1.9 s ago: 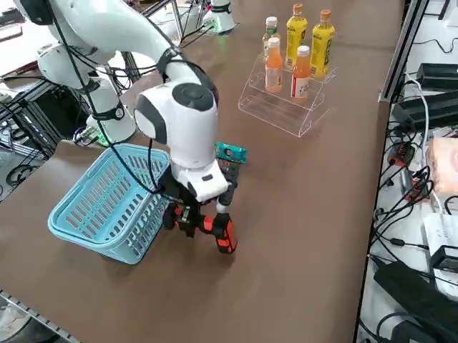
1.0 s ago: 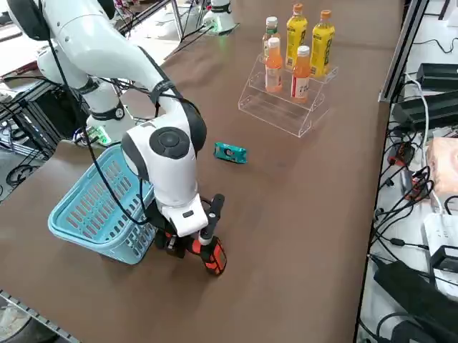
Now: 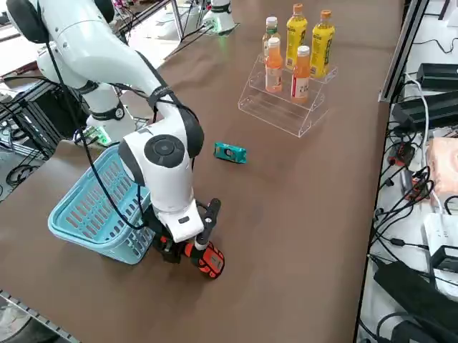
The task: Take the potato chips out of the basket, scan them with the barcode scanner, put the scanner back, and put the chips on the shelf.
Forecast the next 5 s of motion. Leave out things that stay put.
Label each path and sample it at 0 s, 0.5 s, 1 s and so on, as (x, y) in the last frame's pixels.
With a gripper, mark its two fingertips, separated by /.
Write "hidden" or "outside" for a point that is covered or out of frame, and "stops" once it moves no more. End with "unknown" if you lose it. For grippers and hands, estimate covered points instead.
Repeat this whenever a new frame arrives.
gripper: (176, 260)/(185, 240) (185, 251)/(195, 223) (203, 199)/(213, 174) (225, 162)/(237, 143) (239, 143)/(251, 131) (237, 150)/(250, 139) (229, 152)/(242, 141) (226, 154)/(239, 143) (225, 155)/(238, 144) (223, 157)/(236, 146) (223, 158)/(233, 150)

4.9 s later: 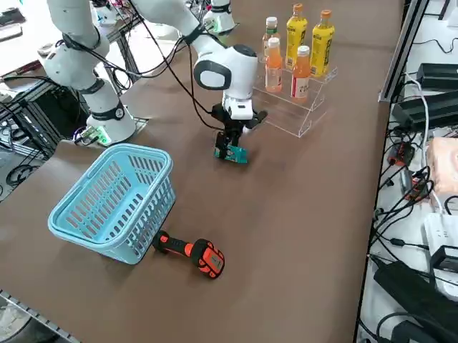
teal potato chips packet: (230, 152) (232, 151) (234, 151) (239, 144) (251, 121) (259, 112) (266, 102) (268, 101) (270, 103) (271, 112) (272, 111)
gripper: (222, 158)/(234, 148) (224, 158)/(232, 151) (225, 157)/(232, 152) (232, 151)/(239, 145) (246, 126)/(253, 120) (260, 107)/(267, 101) (260, 107)/(267, 100) (263, 104)/(270, 98) (263, 105)/(271, 98) (263, 106)/(273, 96) (263, 105)/(277, 92)

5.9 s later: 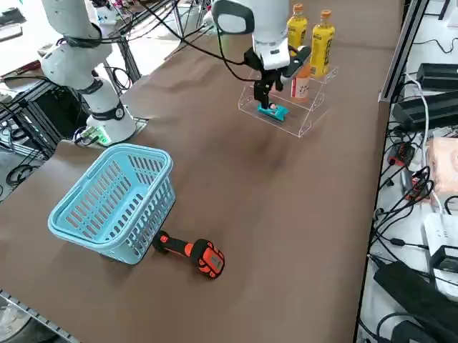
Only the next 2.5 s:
gripper: (264, 107)/(279, 89) (246, 82)/(262, 65) (227, 55)/(246, 39) (214, 44)/(234, 28) (220, 31)/(239, 15) (217, 32)/(236, 17)

